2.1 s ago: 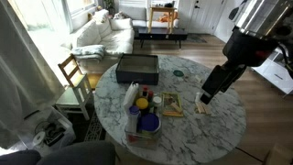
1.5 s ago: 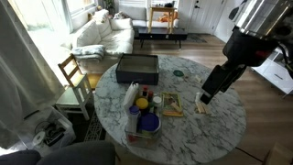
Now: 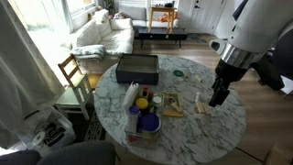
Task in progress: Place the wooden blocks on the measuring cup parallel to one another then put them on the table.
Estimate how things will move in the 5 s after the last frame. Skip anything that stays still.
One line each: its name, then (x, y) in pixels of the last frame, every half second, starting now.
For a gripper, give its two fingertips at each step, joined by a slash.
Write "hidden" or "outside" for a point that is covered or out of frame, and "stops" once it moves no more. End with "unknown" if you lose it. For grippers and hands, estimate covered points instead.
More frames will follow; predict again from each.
gripper: (214, 89)/(212, 105) (214, 90)/(213, 106) (209, 91)/(215, 105) (204, 94)/(211, 107) (203, 95)/(211, 108) (204, 96)/(211, 109) (204, 99)/(212, 112) (202, 103)/(210, 116) (203, 103)/(211, 116) (204, 103)/(210, 114) (204, 102)/(211, 112)

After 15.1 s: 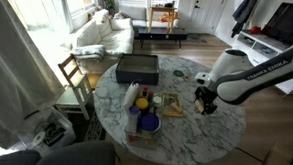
wooden block: (202, 106) (202, 103) (203, 99) (204, 97) (206, 99) (207, 103) (206, 105) stops
wooden block: (199, 106) (200, 104) (200, 100) (202, 99) (204, 101) (206, 105) (205, 107) stops
gripper: (196, 103)/(203, 114) (196, 100)/(203, 111) (196, 96)/(204, 107) (195, 95)/(206, 104) (196, 100)/(209, 106) (198, 104)/(212, 108) (197, 106)/(211, 109) (197, 107)/(211, 109) stops

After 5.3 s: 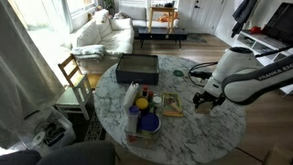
gripper: (196, 108)/(210, 108) (196, 108)/(209, 109) (195, 107)/(210, 108) (197, 102)/(213, 104) (199, 97)/(216, 103) (200, 96)/(215, 105) (202, 100)/(214, 111) (200, 102)/(209, 114) (199, 103)/(208, 114) (197, 103)/(205, 114) (197, 106)/(202, 113)

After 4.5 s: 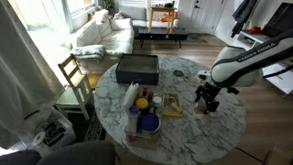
wooden block: (202, 106) (200, 105) (199, 101) (198, 97) (197, 94) (195, 97) (193, 100) (193, 103) (192, 104) stops
wooden block: (201, 108) (199, 106) (198, 103) (196, 99) (195, 96) (193, 98) (192, 101) (191, 103) (191, 105) stops
wooden block: (201, 110) (198, 109) (197, 105) (196, 101) (195, 98) (193, 100) (192, 103) (191, 105) (190, 107) stops
gripper: (197, 102)/(205, 114) (197, 106)/(202, 113) (198, 108)/(200, 112) (198, 103)/(201, 107) (194, 96)/(197, 100) (189, 97)/(193, 100) (189, 103)/(194, 104) (188, 104)/(193, 106) (187, 106)/(193, 108) (184, 103)/(197, 107) (185, 87)/(199, 94)

